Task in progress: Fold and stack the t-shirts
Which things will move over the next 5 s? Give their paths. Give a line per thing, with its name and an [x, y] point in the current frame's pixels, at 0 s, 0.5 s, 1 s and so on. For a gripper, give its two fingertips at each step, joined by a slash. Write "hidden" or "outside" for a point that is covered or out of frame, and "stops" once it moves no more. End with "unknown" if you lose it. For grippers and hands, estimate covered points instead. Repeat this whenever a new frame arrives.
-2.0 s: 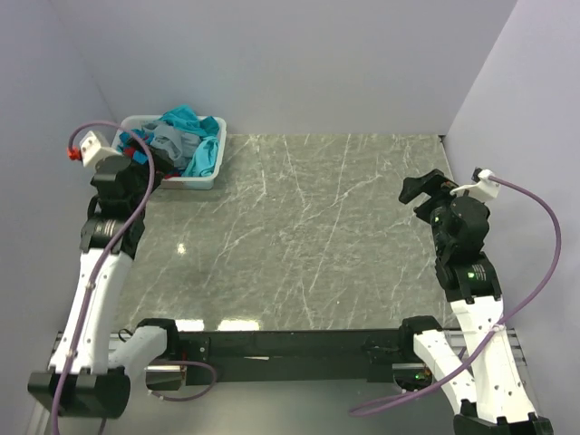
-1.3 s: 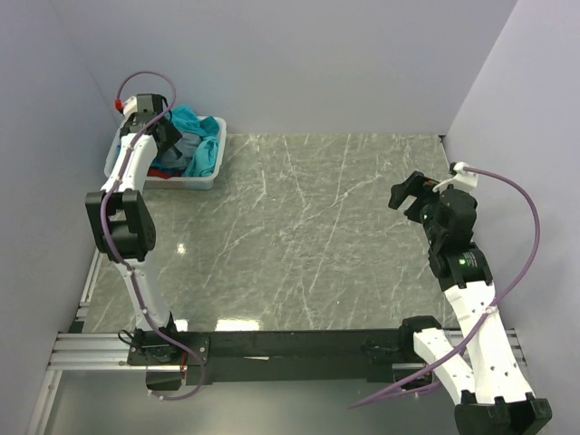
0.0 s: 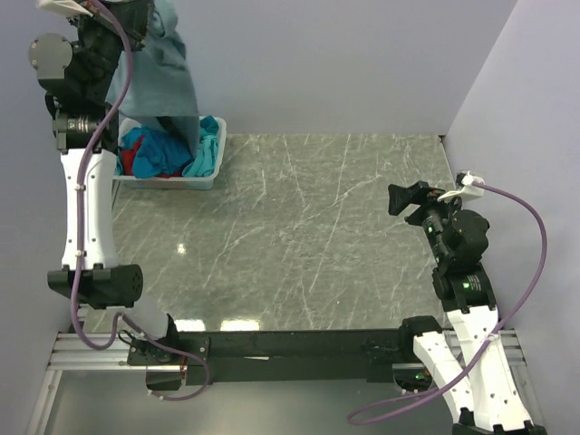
grey-blue t-shirt: [159, 80] [284, 134] [324, 235] [319, 247] [317, 252] [313, 236] [313, 236] [314, 237] [314, 237] [314, 237] [310, 241]
robot's left gripper: outside [267, 18]/[267, 18] [271, 131]/[281, 130] [227, 208]/[253, 197] [230, 236]/[254, 223] [216, 210]/[237, 196] [227, 195]/[238, 188] [244, 214]/[258, 208] [251, 222]/[267, 216] [268, 221]/[268, 221] [255, 226]/[255, 226]
robot's right gripper: [392, 184]/[420, 189] [399, 184]/[426, 189] [403, 189]/[431, 199] [337, 239]/[363, 244] [331, 271]/[358, 280] [342, 221]/[365, 232] [355, 223]/[380, 234] [360, 233]/[386, 244] [360, 238]/[385, 249] [361, 242]/[386, 253] [341, 283]/[367, 287]

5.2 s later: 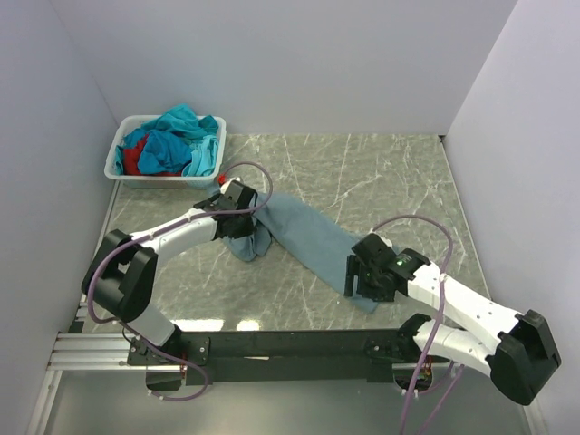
grey-blue t-shirt: [308, 243] [303, 240] [324, 221] [322, 213] [323, 232] [326, 248] stops
robot's left gripper: [250, 232]/[250, 232] [247, 231]/[247, 231] [233, 191]/[233, 191] [176, 145]/[176, 145] [205, 179]/[224, 170] [211, 211]/[239, 198] [227, 222]/[236, 218] [234, 221]/[239, 219] [231, 218]/[231, 218] [214, 226]/[214, 226] [220, 221]/[220, 221]
robot's right gripper: [346, 295]/[372, 299] [360, 304]/[362, 304] [389, 203]/[389, 203] [451, 162]/[451, 162] [418, 178]/[418, 178] [393, 201]/[417, 216] [385, 231]/[408, 246] [385, 231]/[408, 247] [385, 239]/[408, 254] [386, 265]/[408, 284] [379, 291]/[398, 314]

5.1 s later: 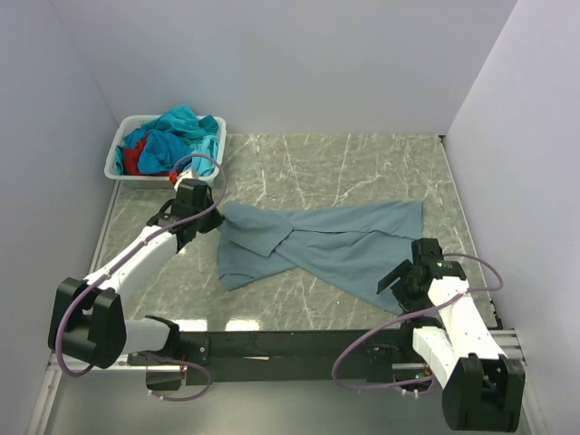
grey-blue t-shirt: [326, 248] [314, 246] [304, 245] [304, 245] [304, 245] [304, 245] [304, 245] [305, 245] [309, 227] [314, 199] [288, 235]
robot's left gripper: [222, 217]/[222, 217] [186, 219]/[186, 219] [184, 222]/[184, 222] [186, 221]/[186, 221] [186, 221]/[186, 221] [187, 221]/[187, 221] [187, 220]/[187, 220] [189, 220]/[189, 220] [183, 185]/[183, 185] [127, 121]/[127, 121] [4, 127]/[4, 127]
robot's right gripper: [379, 293]/[397, 316] [390, 244]/[411, 263] [382, 220]/[396, 232] [381, 216]/[393, 226] [388, 216]/[398, 226] [391, 222]/[398, 228] [394, 224]/[396, 226] [401, 220]/[401, 220] [414, 181]/[414, 181] [485, 137]/[485, 137] [578, 174]/[578, 174]

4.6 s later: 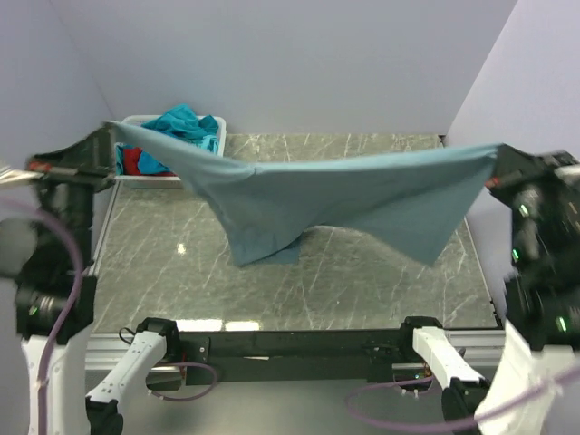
grey-blue t-shirt: [315, 194] [281, 244] [297, 223] [321, 239] [324, 229] [324, 230] [325, 237] [326, 242] [326, 245] stops
robot's left gripper: [108, 119]/[108, 119] outside [175, 26]/[175, 26] [256, 122]/[256, 122] [258, 124]/[258, 124] [259, 129]/[259, 129] [244, 156]/[244, 156] [242, 178]/[242, 178] [242, 206]/[242, 206] [246, 218]/[246, 218] [247, 192]/[247, 192]
robot's right gripper: [504, 142]/[504, 142] [573, 173]/[573, 173] [488, 120]/[488, 120] [426, 165]/[426, 165] [425, 156]/[425, 156] [429, 157]/[429, 157] [438, 156]/[438, 156] [439, 157]/[439, 157] [438, 170]/[438, 170] [428, 184]/[442, 192] [375, 184]/[400, 190]

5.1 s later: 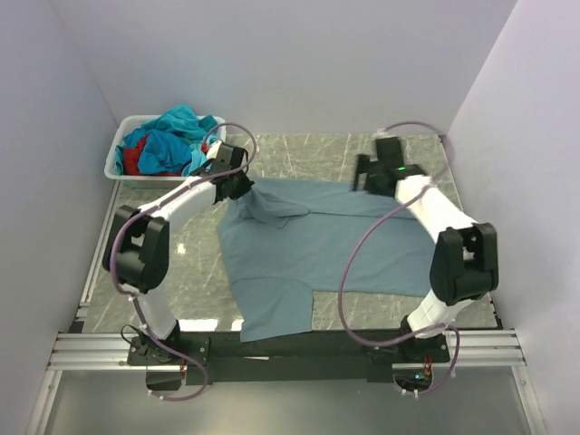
robot's left gripper: [249, 189]/[249, 189] [248, 188]/[248, 188] [246, 193]/[246, 193] [247, 196]/[247, 196] [244, 200]/[244, 200] [246, 211]/[246, 211] [245, 227]/[245, 227] [241, 240]/[241, 240] [234, 253]/[243, 245] [226, 229]/[251, 212] [242, 216]/[265, 201]
robot's right gripper: [356, 188]/[380, 191] [286, 218]/[299, 216] [275, 225]/[285, 224] [279, 224]/[281, 224] [283, 223]/[283, 223] [291, 226]/[291, 226] [297, 234]/[297, 234] [301, 238]/[301, 238] [303, 251]/[311, 251] [316, 222]/[341, 225] [369, 206]/[392, 216]

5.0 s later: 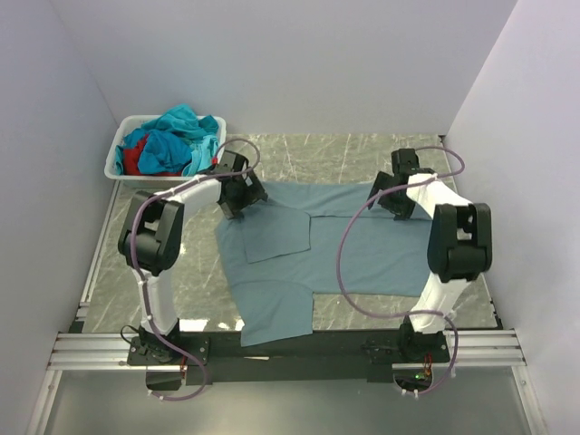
grey-blue t-shirt: [325, 250] [325, 240] [326, 224] [326, 218] [325, 218] [325, 218] [324, 217] [324, 217] [324, 217] [326, 214] [327, 212]
robot's left gripper: [242, 215]/[265, 200] [245, 196]/[266, 181] [247, 174]/[266, 158] [246, 179]/[267, 164] [242, 199]/[269, 186] [232, 290]/[258, 279] [243, 305]/[257, 300] [251, 301]/[251, 301] [259, 288]/[259, 288] [264, 265]/[264, 265] [266, 240]/[266, 240]
robot's right gripper: [370, 208]/[393, 218] [376, 196]/[398, 206] [377, 181]/[398, 190] [382, 189]/[405, 200] [388, 207]/[411, 222] [400, 234]/[423, 254] [420, 241]/[439, 266] [426, 254]/[440, 281] [429, 261]/[438, 284] [431, 265]/[431, 266] [435, 260]/[435, 260]

